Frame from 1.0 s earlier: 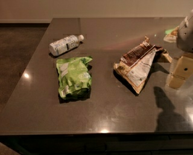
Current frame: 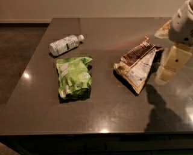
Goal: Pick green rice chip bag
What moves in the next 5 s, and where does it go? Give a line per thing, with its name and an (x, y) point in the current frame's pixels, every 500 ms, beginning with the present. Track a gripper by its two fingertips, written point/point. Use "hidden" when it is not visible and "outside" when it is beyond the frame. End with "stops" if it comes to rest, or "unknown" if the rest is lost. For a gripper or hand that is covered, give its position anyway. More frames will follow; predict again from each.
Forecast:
green rice chip bag: (74, 77) (74, 77) (74, 77) (74, 77) (74, 77) (74, 77) (74, 77) (74, 77) (75, 77) (76, 73) (77, 68)
robot gripper: (159, 83)/(155, 35) (133, 79)/(136, 33) (105, 80)/(117, 36) (85, 83)/(104, 42) (69, 85)/(98, 48) (65, 88)/(96, 56) (64, 90)/(95, 59) (66, 91)/(95, 62) (68, 92)/(90, 71) (76, 84)/(87, 73) (80, 78)/(86, 71)

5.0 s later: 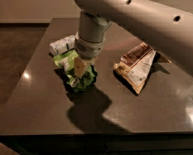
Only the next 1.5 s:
green rice chip bag: (77, 68) (71, 58) (65, 50) (61, 46)
robot gripper: (80, 78)/(86, 71) (76, 69)/(82, 64) (73, 63)/(78, 58) (71, 59)/(76, 54)

